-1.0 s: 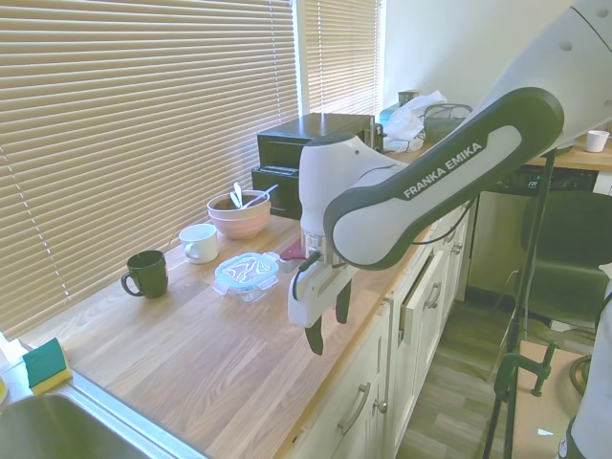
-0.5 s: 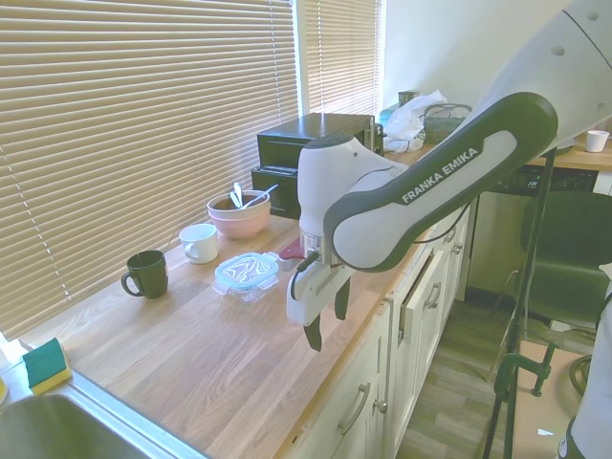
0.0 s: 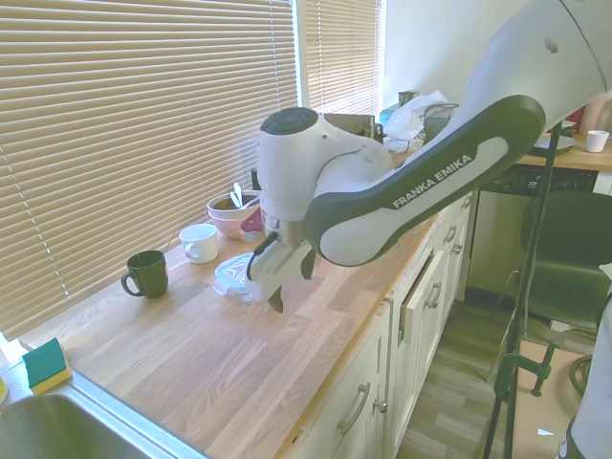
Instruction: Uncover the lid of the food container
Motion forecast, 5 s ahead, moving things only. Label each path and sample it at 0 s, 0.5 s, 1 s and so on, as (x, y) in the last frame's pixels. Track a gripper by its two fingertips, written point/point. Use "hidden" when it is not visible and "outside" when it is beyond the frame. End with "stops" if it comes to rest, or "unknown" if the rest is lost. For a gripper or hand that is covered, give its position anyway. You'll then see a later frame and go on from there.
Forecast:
robot gripper: (281, 312)/(308, 279) (264, 290)/(293, 260) (261, 264)/(295, 251) (266, 257)/(295, 256) (271, 250)/(295, 262) (266, 250)/(288, 267) (258, 248)/(279, 267) (255, 248)/(276, 265) (259, 255)/(276, 266) (261, 255)/(272, 260) (258, 247)/(263, 250)

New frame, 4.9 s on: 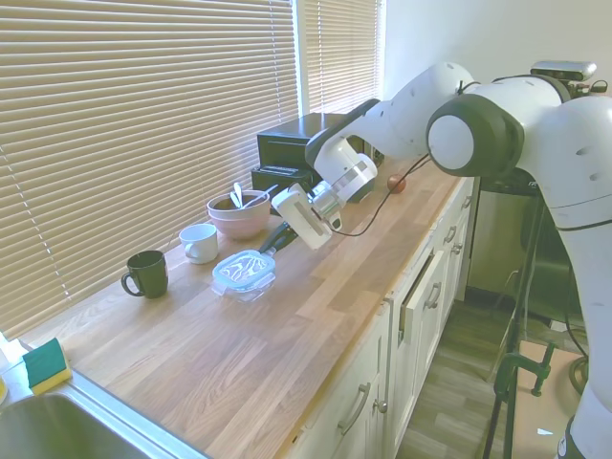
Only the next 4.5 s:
clear lid with blue rim: (244, 268) (240, 260) (230, 257) (216, 262) (197, 286) (198, 298) (201, 320) (223, 344) (229, 349) (229, 349)
robot gripper: (260, 252)/(266, 255) (251, 232)/(256, 236) (233, 228)/(237, 230) (211, 232)/(216, 233) (187, 256)/(192, 256) (185, 272)/(190, 271) (195, 312)/(199, 310) (210, 356)/(214, 352) (209, 362)/(218, 350) (206, 364)/(224, 340)

